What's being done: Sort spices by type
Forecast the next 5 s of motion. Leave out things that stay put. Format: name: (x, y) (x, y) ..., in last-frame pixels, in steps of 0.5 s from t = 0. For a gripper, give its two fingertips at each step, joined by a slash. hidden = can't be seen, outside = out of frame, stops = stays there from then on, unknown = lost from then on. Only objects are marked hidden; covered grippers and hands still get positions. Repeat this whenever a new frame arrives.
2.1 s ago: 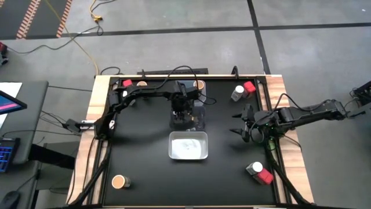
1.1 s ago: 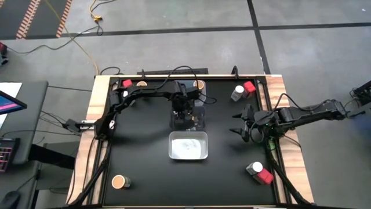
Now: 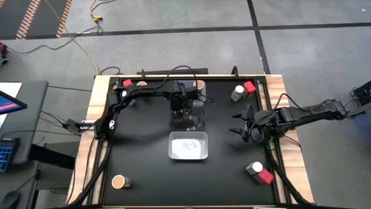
robot's left gripper: (176, 110)/(177, 117) (176, 103)/(178, 111) (174, 104)/(176, 113) (179, 108)/(181, 117) (175, 118)/(176, 127) (156, 117)/(157, 127) (150, 117)/(151, 126) stops
robot's right gripper: (229, 130)/(232, 117) (229, 130)/(232, 117) (229, 130)/(232, 117) (229, 130)/(232, 116) (229, 129)/(231, 116) (217, 123)/(220, 110) (223, 126)/(230, 115) (243, 143)/(253, 133) (254, 157)/(264, 146) (263, 172)/(272, 161) (264, 181)/(273, 170)

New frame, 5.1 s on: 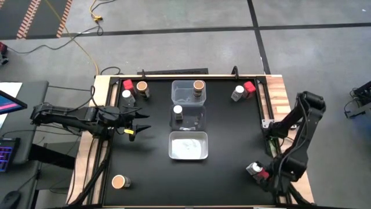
red-capped spice jar: (263, 176) (263, 176) (262, 176) (261, 179) (263, 173) (250, 149) (225, 135) (215, 139) (204, 143) (197, 145) (197, 143)
robot's right gripper: (263, 181)/(273, 170) (260, 181)/(269, 170) (261, 181)/(268, 174) (261, 186)/(266, 179) (270, 183)/(276, 175) (253, 154)/(257, 146) (214, 134)/(216, 125) (189, 138)/(190, 129) (194, 146)/(194, 137) (195, 146)/(194, 137) (197, 146)/(196, 137)

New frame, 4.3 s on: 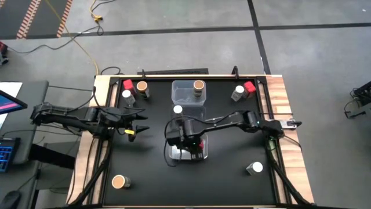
robot's right gripper: (197, 150)/(196, 141) (196, 145)/(195, 137) (196, 144)/(196, 136) (196, 143)/(196, 134) (196, 143)/(195, 134) (197, 144)/(197, 135) (197, 145)/(197, 136) (197, 146)/(197, 135) (197, 141)/(196, 129) (210, 133)/(212, 121) (218, 137)/(220, 126)

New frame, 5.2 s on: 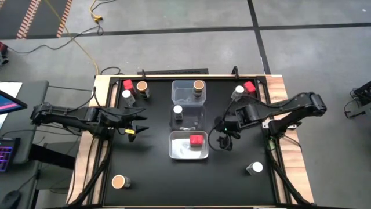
robot's left gripper: (148, 119)/(149, 128) (147, 117)/(150, 124) (150, 109)/(155, 116) (137, 95)/(145, 100) (138, 93)/(144, 100) (137, 92)/(146, 100) (135, 92)/(144, 99) (131, 90)/(135, 99) (130, 91)/(128, 101) (131, 92)/(125, 100) (131, 95)/(125, 103)
robot's right gripper: (217, 142)/(219, 130) (222, 144)/(221, 132) (233, 137)/(233, 127) (232, 133)/(233, 123) (230, 127)/(233, 118) (230, 122)/(234, 114) stops

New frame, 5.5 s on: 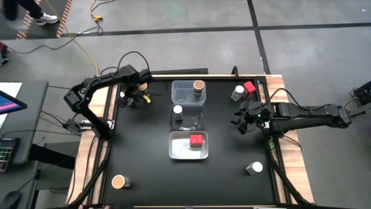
white-capped spice jar: (126, 98) (127, 98) (126, 99) (126, 98) (126, 99) (130, 104) (141, 105) (158, 107) (172, 108) hidden hidden
robot's left gripper: (130, 95)/(124, 102) (131, 94)/(125, 102) (130, 95)/(124, 103) (130, 96)/(125, 102) (128, 98)/(125, 104) (131, 102)/(130, 108) (140, 104)/(140, 111) (165, 104)/(165, 111) (178, 107)/(178, 114) (184, 107)/(184, 115) (185, 107)/(185, 115)
robot's right gripper: (230, 121)/(234, 114) (230, 121)/(234, 113) (230, 121)/(234, 113) (230, 121)/(234, 113) (230, 121)/(234, 113) (229, 120)/(234, 113) (228, 120)/(232, 112) (214, 109)/(217, 99) (193, 115)/(194, 104) (186, 117)/(187, 106) (184, 117)/(185, 106)

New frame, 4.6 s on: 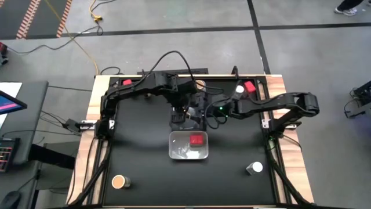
white-capped spice jar: hidden hidden hidden hidden hidden (208, 100) (211, 93) (199, 92) (195, 92) stops
robot's left gripper: (185, 107)/(185, 115) (185, 107)/(185, 115) (186, 107)/(186, 115) (187, 106)/(187, 115) (188, 104)/(189, 115) (193, 94)/(194, 105) (195, 96)/(198, 105) (196, 95)/(198, 106) (196, 95)/(198, 105) (197, 95)/(198, 106) (198, 92)/(199, 103)
robot's right gripper: (186, 118)/(187, 107) (184, 118)/(185, 107) (185, 116)/(185, 108) (185, 117)/(185, 109) (191, 115)/(192, 108) (210, 107)/(212, 101) (210, 98)/(211, 90) (199, 100)/(199, 93) (196, 98)/(196, 90) stops

